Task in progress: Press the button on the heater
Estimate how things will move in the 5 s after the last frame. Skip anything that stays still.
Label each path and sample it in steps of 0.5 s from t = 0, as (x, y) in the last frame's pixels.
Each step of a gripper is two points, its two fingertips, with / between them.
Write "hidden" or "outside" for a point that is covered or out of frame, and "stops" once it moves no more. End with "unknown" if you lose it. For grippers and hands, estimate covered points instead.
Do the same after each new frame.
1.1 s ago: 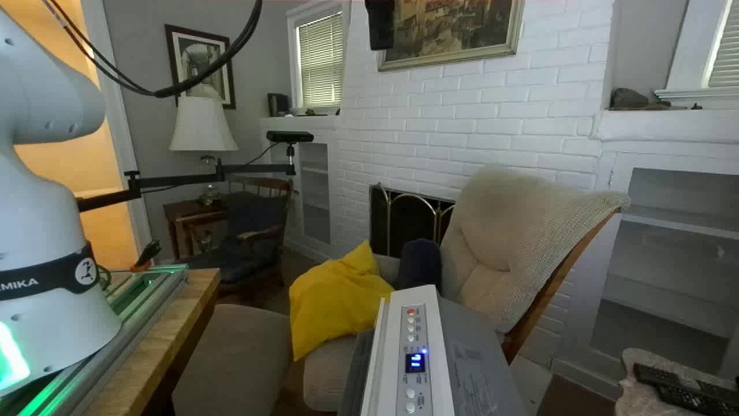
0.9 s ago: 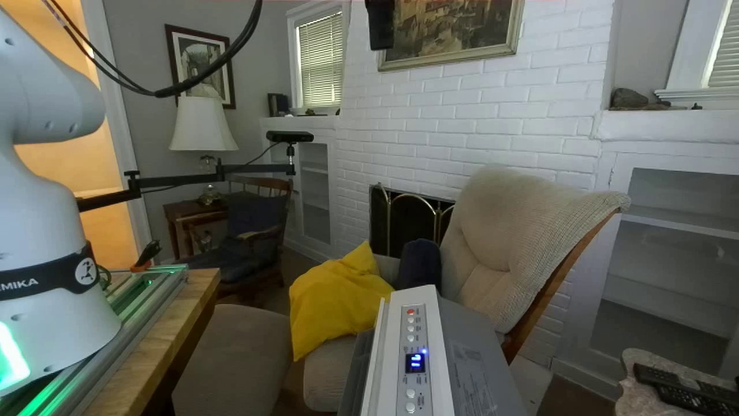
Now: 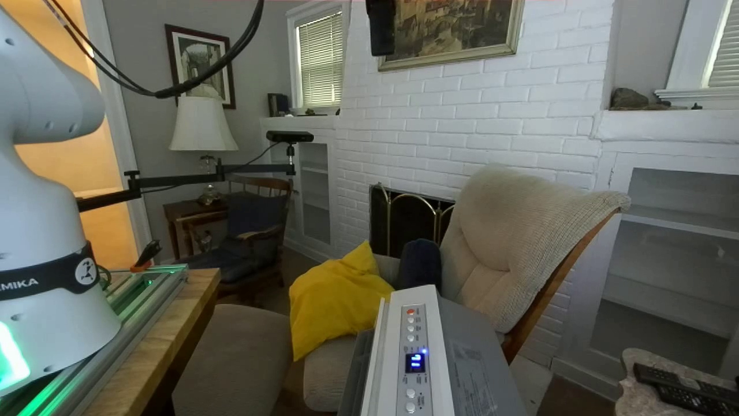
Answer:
gripper: outside/(385, 49) (408, 67)/(404, 99) (413, 151)/(401, 155) (423, 193)/(407, 188) (368, 240)/(377, 226) (340, 262)/(361, 244) (341, 282)/(364, 259) (353, 346)/(379, 306) (365, 387)/(388, 337) (368, 392)/(390, 341) (393, 412)/(404, 374)

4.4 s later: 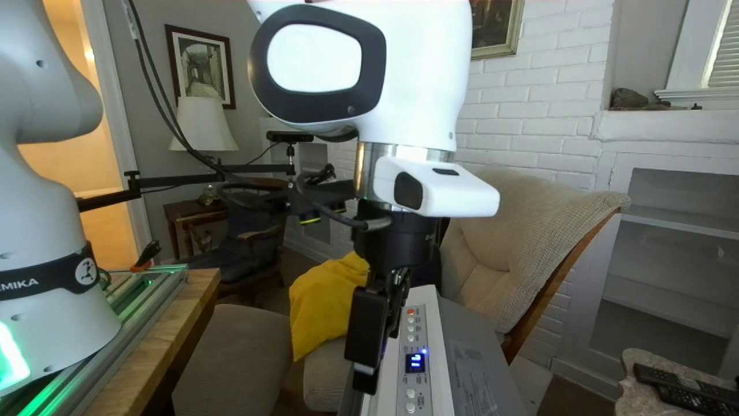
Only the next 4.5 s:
gripper: (365, 390)/(388, 340) (387, 409)/(401, 366) outside/(414, 405) outside outside outside outside outside outside (392, 393)/(396, 368)

